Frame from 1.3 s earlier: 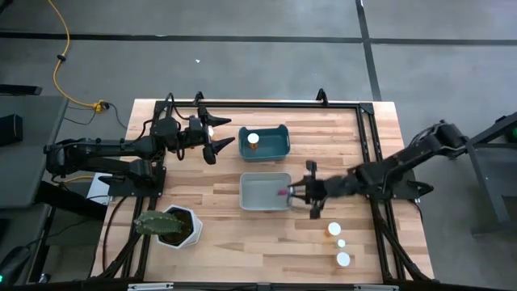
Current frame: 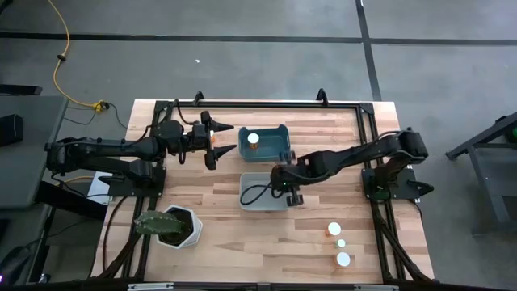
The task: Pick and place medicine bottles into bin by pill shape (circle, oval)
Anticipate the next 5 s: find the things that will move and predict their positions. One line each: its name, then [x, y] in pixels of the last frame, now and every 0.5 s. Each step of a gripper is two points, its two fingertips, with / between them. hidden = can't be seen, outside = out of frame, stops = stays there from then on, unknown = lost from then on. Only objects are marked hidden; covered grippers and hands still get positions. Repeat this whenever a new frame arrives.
robot's left gripper: [234, 128]/[237, 145] [234, 128]/[237, 145] [234, 129]/[237, 145] [234, 129]/[237, 145] [234, 129]/[237, 145] [234, 129]/[237, 145] [233, 128]/[237, 144] [233, 128]/[237, 144] [233, 128]/[237, 144] [233, 128]/[237, 144] [225, 120]/[233, 133]
robot's right gripper: [280, 182]/[279, 177] [278, 150]/[279, 145] [282, 145]/[283, 140] [284, 148]/[285, 143] [286, 149]/[287, 144] [284, 150]/[286, 140] [286, 147]/[288, 137] [287, 152]/[289, 142] stops

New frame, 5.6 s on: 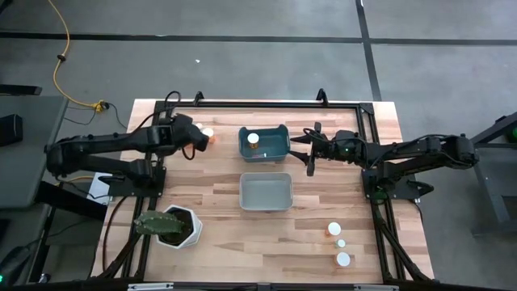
robot's left gripper: [183, 125]/[198, 130] [179, 126]/[193, 131] [181, 129]/[195, 134] [179, 132]/[193, 136] [179, 134]/[193, 138] [181, 136]/[195, 140] [184, 137]/[193, 141] [185, 133]/[194, 137] [198, 127]/[207, 132] [240, 136]/[246, 144] [241, 140]/[247, 148]

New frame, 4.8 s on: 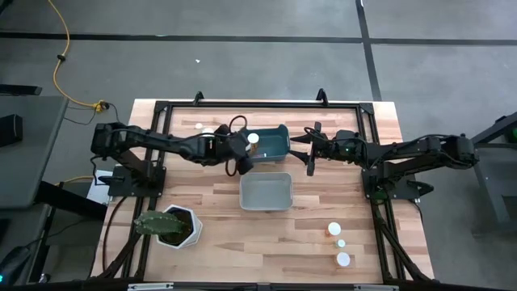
robot's left gripper: [243, 140]/[248, 148] [241, 140]/[247, 149] [241, 138]/[248, 150] [237, 128]/[246, 140] [228, 131]/[234, 146] [224, 128]/[231, 142] [224, 128]/[231, 143] [224, 131]/[231, 146] [207, 119]/[221, 131] [203, 121]/[218, 127] [204, 125]/[219, 131]

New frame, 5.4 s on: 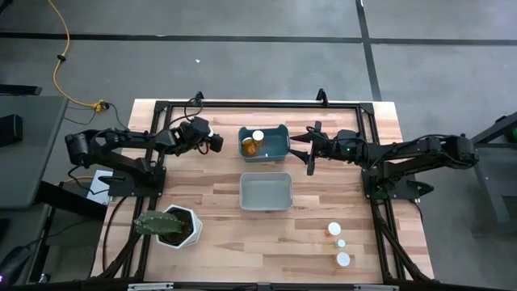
amber bottle with white cap: [258, 138] [258, 138] [258, 138] [258, 138] [258, 138] [258, 138] [258, 138] [258, 138] [262, 137] [268, 137] [268, 137]
orange bottle with white cap: [208, 135] [208, 135] [214, 137] [225, 140] [234, 143] [241, 145] [248, 146] [254, 146] [255, 145] stops
robot's left gripper: [204, 129]/[218, 136] [204, 129]/[218, 135] [208, 129]/[216, 133] [223, 124]/[229, 130] [232, 136]/[236, 146] [234, 137]/[237, 148] [252, 139]/[257, 149] [253, 139]/[258, 148] [252, 138]/[259, 151] [251, 136]/[257, 153] [235, 135]/[239, 153]

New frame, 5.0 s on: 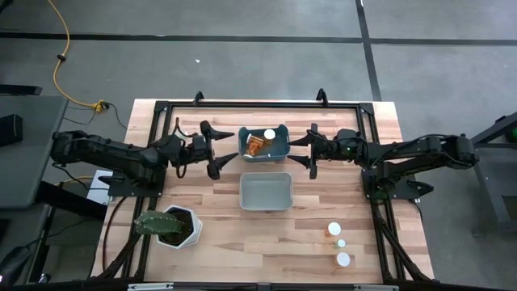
robot's right gripper: [287, 156]/[287, 144] [287, 153]/[288, 141] [287, 151]/[288, 140] [287, 151]/[288, 140] [287, 151]/[288, 140] [287, 151]/[288, 140] [299, 180]/[302, 170] [325, 219]/[330, 211] [337, 244]/[346, 237] [337, 248]/[347, 242] [337, 248]/[347, 242]

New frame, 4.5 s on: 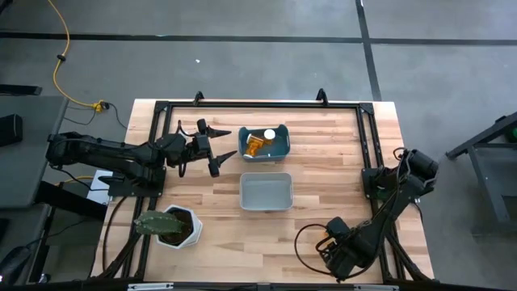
robot's left gripper: [232, 133]/[237, 151] [232, 134]/[237, 152] [232, 134]/[237, 152] [232, 134]/[237, 152] [232, 134]/[237, 152] [232, 134]/[237, 152] [232, 134]/[237, 152] [232, 137]/[236, 155] [229, 142]/[233, 159] [228, 142]/[231, 161] [230, 148]/[231, 167]
robot's right gripper: [337, 248]/[347, 242] [337, 248]/[347, 242] [335, 246]/[345, 240] [336, 246]/[345, 241] [337, 245]/[344, 241] [338, 245]/[343, 242] [333, 245]/[337, 240] [305, 211]/[307, 205] [298, 185]/[299, 179] [291, 177]/[291, 171] [290, 175]/[290, 169]

